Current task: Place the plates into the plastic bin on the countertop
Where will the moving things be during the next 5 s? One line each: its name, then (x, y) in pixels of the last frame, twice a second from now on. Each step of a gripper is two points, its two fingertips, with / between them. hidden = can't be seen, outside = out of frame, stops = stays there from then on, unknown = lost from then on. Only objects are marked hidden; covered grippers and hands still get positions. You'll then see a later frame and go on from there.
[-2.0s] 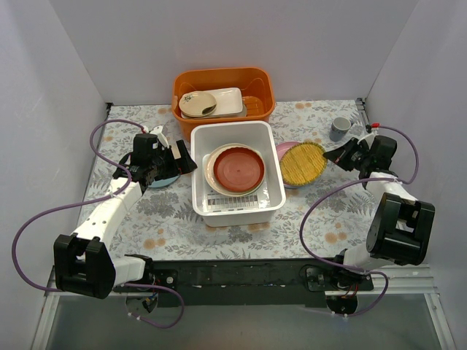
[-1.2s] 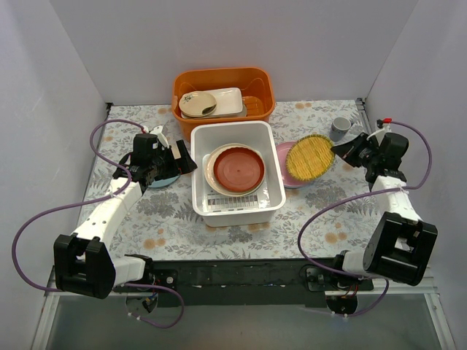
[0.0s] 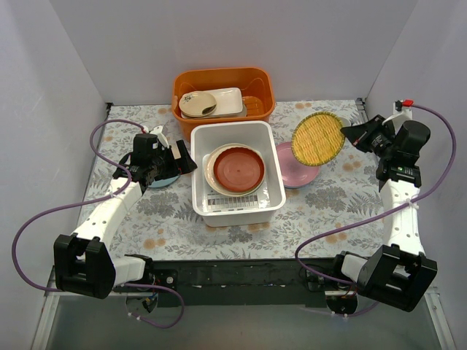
yellow woven plate: (318, 139) (307, 136) (281, 138) (260, 148) (245, 161) (239, 167) stops
robot's right gripper: (344, 128)/(344, 128) (333, 124)/(333, 124) (306, 118)/(306, 118) (278, 128)/(278, 128) (259, 141)/(259, 141) (253, 147)/(253, 147) (249, 148)/(256, 149) (256, 130)/(271, 128) (271, 130)/(286, 131) (296, 140)/(310, 145) (306, 148)/(319, 154)

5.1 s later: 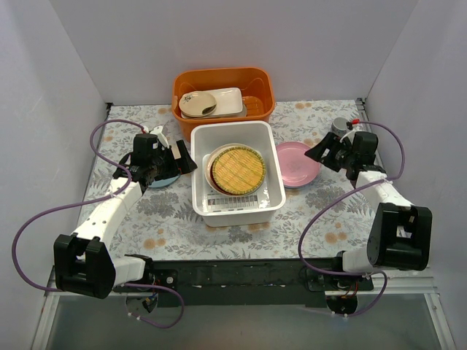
pink plate: (296, 163) (296, 163) (296, 163) (296, 163) (296, 165) (298, 165) (300, 165) (303, 164) (309, 158) (310, 155) (311, 150)
blue plate: (297, 167) (297, 167) (297, 167) (297, 167) (297, 168) (298, 171) (298, 173) (299, 175) stops
robot's right gripper: (306, 152)/(318, 159) (309, 163)/(319, 170) (310, 170)/(317, 175) (311, 173)/(315, 175) (314, 174)/(315, 175) (317, 174)/(318, 175) (320, 175)/(321, 176) (324, 173)/(325, 174) (331, 170)/(331, 170) (331, 167)/(331, 167) (332, 163)/(333, 163)

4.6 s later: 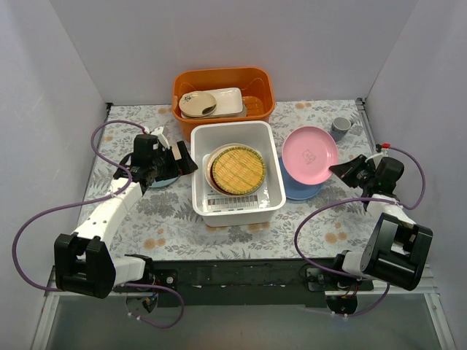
pink plate: (310, 155) (311, 148) (305, 143) (292, 141) (272, 142) (248, 150) (236, 157) (233, 168) stops
robot's left gripper: (174, 172)/(196, 166) (174, 173)/(196, 166) (174, 172)/(196, 166) (169, 166)/(191, 160) stops
robot's right gripper: (331, 167)/(331, 167) (333, 160)/(333, 160) (328, 154)/(328, 154) (317, 149)/(317, 149) (304, 145)/(304, 145) (273, 150)/(273, 150) (262, 155)/(262, 155) (259, 152)/(267, 153) (264, 144)/(277, 144) (272, 144)/(286, 145) (288, 154)/(302, 158)

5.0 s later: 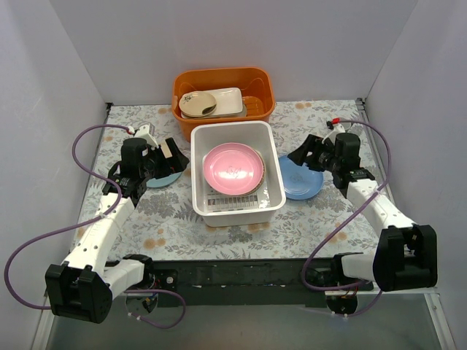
blue plate: (299, 176) (299, 176) (299, 176) (299, 176) (299, 176) (299, 176) (298, 177) (299, 177) (303, 175) (313, 166) (320, 163)
robot's right gripper: (289, 155)/(303, 159) (301, 164)/(314, 170) (309, 170)/(321, 176) (312, 178)/(324, 184) (311, 181)/(322, 187) (312, 185)/(318, 189) (315, 188)/(315, 188) (316, 188)/(316, 188) (322, 184)/(322, 184) (336, 177)/(336, 177) (342, 177)/(342, 177)

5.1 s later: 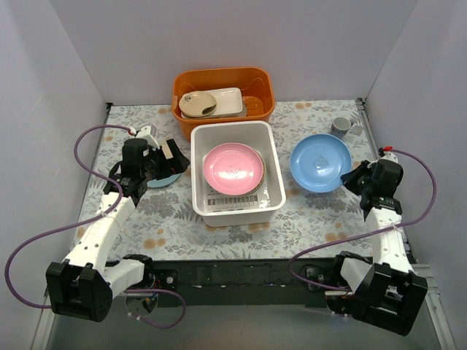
blue plate: (321, 163) (317, 157) (312, 153) (302, 153) (280, 155) (261, 157) (244, 162) (234, 165) (232, 166) stops
robot's right gripper: (343, 176)/(343, 176) (342, 170)/(342, 170) (335, 164)/(335, 164) (326, 162)/(326, 162) (303, 160)/(303, 160) (285, 160)/(285, 160) (267, 163)/(267, 163) (260, 164)/(260, 164) (257, 161)/(262, 161) (261, 154)/(272, 153) (261, 153)/(273, 153)

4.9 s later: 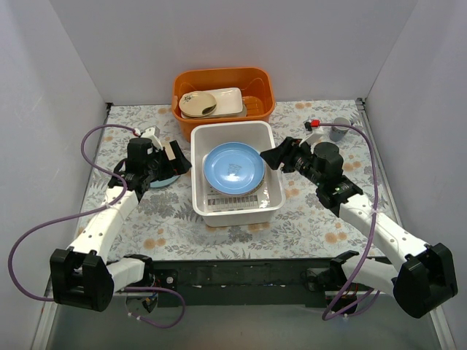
cream and light blue plate: (158, 165) (158, 165) (158, 165) (158, 165) (158, 166) (158, 167) (157, 173) (149, 192) (146, 197) stops
robot's left gripper: (168, 171)/(191, 164) (158, 168)/(179, 157) (145, 166)/(162, 150) (141, 152)/(157, 136) (148, 140)/(163, 127) (161, 141)/(164, 138) (165, 149)/(166, 149) (170, 170)/(171, 169) (164, 172)/(173, 165) (138, 166)/(154, 151) (127, 176)/(143, 161)
robot's right gripper: (261, 153)/(273, 153) (262, 153)/(273, 152) (264, 154)/(276, 153) (267, 154)/(278, 153) (273, 152)/(285, 152) (278, 151)/(289, 152) (281, 151)/(292, 151) (269, 161)/(280, 158) (229, 175)/(239, 165) (187, 192)/(199, 180) (156, 212)/(167, 197)

